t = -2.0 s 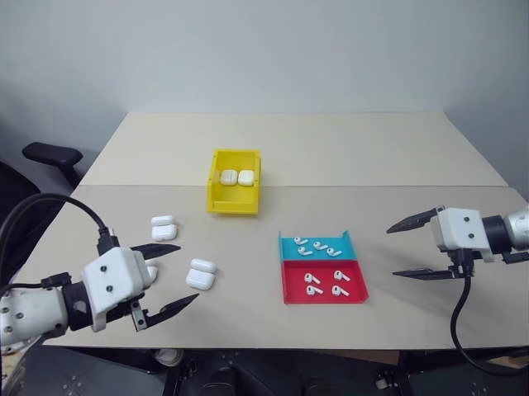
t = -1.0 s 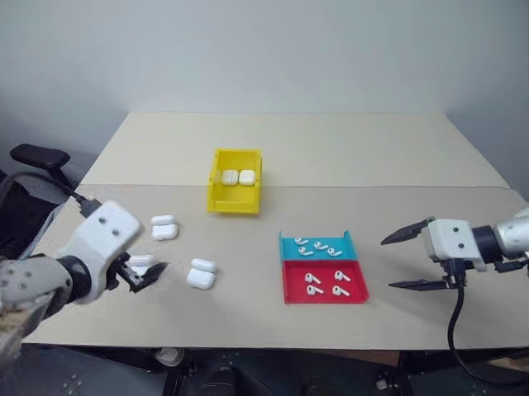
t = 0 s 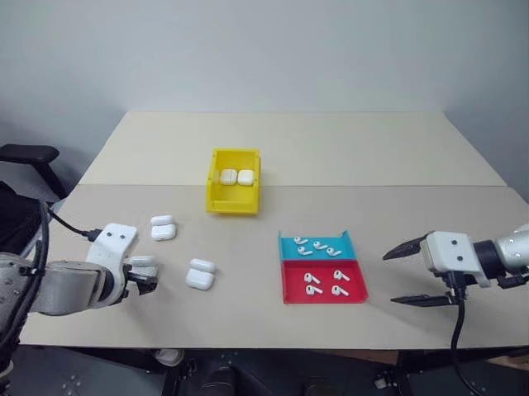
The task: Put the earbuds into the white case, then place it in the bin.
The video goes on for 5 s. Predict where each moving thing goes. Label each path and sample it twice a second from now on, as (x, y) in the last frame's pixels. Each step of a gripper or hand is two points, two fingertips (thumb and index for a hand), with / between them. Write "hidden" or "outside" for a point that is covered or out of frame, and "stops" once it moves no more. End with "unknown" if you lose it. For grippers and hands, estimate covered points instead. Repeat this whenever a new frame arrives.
white earbud case: (142, 269) (142, 269) (142, 269) (144, 269) (135, 259) (227, 215) (236, 232) (244, 249) (250, 261) stops
left gripper: (130, 265)/(157, 281) (132, 271)/(163, 279) (133, 273)/(163, 278) (134, 272)/(161, 276) (124, 262)/(148, 268) (217, 207)/(241, 233) (226, 222)/(251, 250) (235, 238)/(260, 267) (240, 248)/(266, 279) stops
right gripper: (383, 259)/(390, 299) (385, 258)/(392, 299) (385, 259)/(392, 301) (384, 259)/(391, 301) (385, 254)/(392, 296) (372, 227)/(382, 271) (358, 245)/(366, 281) (343, 262)/(349, 291) (333, 275)/(335, 295) (337, 281)/(340, 298) (337, 284)/(339, 300)

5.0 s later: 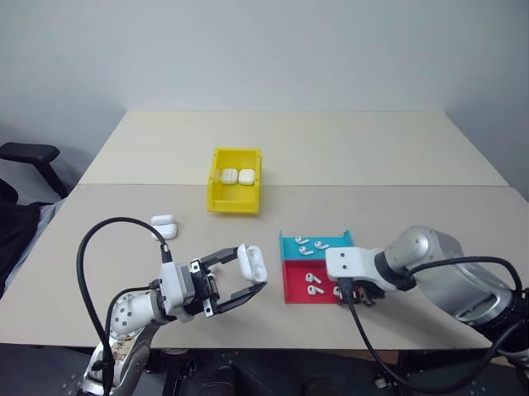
white earbud case: (252, 264) (253, 265) (252, 266) (251, 266) (252, 264) (263, 249) (281, 243) (282, 243) (281, 243) stops
white earbud: (340, 290) (340, 290) (340, 290) (340, 290) (336, 288) (322, 195) (301, 196) (293, 222) (288, 226) (286, 228) (286, 231)
left gripper: (242, 251)/(267, 282) (244, 252)/(268, 283) (243, 254)/(267, 285) (242, 253)/(265, 284) (243, 252)/(266, 282) (252, 235)/(280, 271) (269, 227)/(300, 266) (269, 227)/(300, 266) (269, 228)/(299, 268) stops
right gripper: (337, 284)/(339, 300) (338, 284)/(338, 299) (338, 285)/(338, 297) (339, 287)/(338, 295) (335, 285)/(333, 294) (317, 187)/(316, 203) (293, 186)/(293, 205) (287, 212)/(288, 232) (281, 217)/(282, 235) (280, 218)/(281, 237) (280, 220)/(281, 241)
person's hand: outside outside outside outside outside outside (27, 173)/(36, 172) (31, 155)/(38, 152) (40, 154)/(49, 153) (44, 162)/(53, 161) (43, 161)/(53, 160)

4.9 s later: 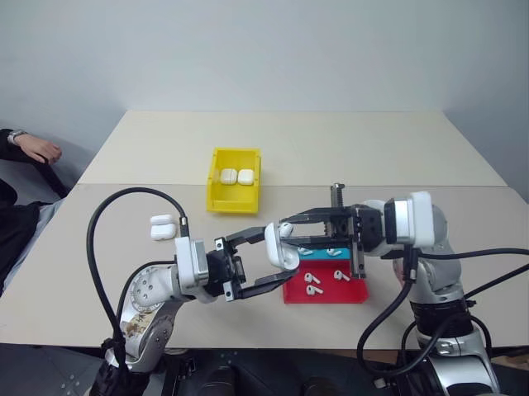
white earbud case: (282, 247) (283, 247) (253, 252) (253, 262) (253, 261) (254, 261) (255, 262) (260, 257) (271, 245) (283, 232) (296, 222)
white earbud: (285, 230) (287, 236) (256, 242) (255, 251) (255, 250) (257, 251) (258, 251) (262, 246) (274, 233) (285, 220) (298, 211)
white earbud: hidden (320, 246) (320, 246) (320, 246) (320, 246) (320, 246) (319, 245) (320, 236) (323, 213) (326, 190) (319, 199)
left gripper: (271, 231)/(299, 270) (272, 233)/(298, 271) (244, 238)/(268, 271) (244, 248)/(268, 280) (244, 247)/(268, 279) (245, 247)/(269, 279) (246, 248)/(270, 280) (251, 243)/(275, 276) (262, 231)/(287, 265) (272, 219)/(299, 254) (284, 210)/(312, 245)
right gripper: (279, 221)/(280, 239) (283, 215)/(285, 248) (326, 219)/(331, 241) (318, 220)/(326, 238) (310, 228)/(315, 246) (313, 235)/(317, 250) (316, 240)/(318, 251) (318, 231)/(318, 241) (320, 208)/(320, 220) (323, 184)/(321, 198) (316, 191)/(316, 207)
person's hand: (44, 162)/(55, 161) (41, 159)/(49, 158) (4, 149)/(12, 145) (39, 163)/(49, 163) (39, 163)/(49, 162) (12, 187)/(18, 185) (1, 198)/(6, 197) (1, 199)/(5, 198) outside outside outside

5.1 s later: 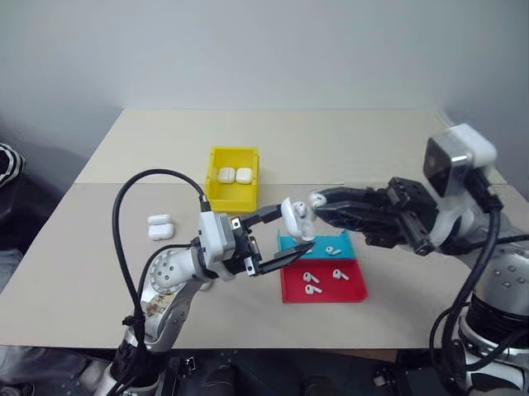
white earbud case: (298, 220) (299, 221) (298, 222) (298, 224) (301, 229) (302, 232) (293, 199) (283, 166) (254, 164) (237, 191) (237, 191)
white earbud: (317, 202) (308, 224) (306, 226) (306, 233) (309, 238) (310, 241) hidden hidden hidden hidden hidden
left gripper: (287, 209)/(315, 243) (288, 210)/(317, 244) (287, 211)/(315, 246) (286, 214)/(311, 250) (291, 217)/(315, 250) (291, 219)/(315, 252) (282, 188)/(305, 215) (273, 157)/(296, 178) (240, 143)/(269, 155) (220, 152)/(255, 158) (222, 196)/(244, 224)
right gripper: (314, 194)/(314, 210) (307, 215)/(303, 232) (303, 216)/(302, 236) (301, 220)/(303, 246) (307, 198)/(307, 202) (274, 227)/(275, 231) (297, 199)/(298, 203) (320, 171)/(320, 174) (322, 189)/(322, 191) (319, 205)/(319, 207) (359, 247)/(359, 250)

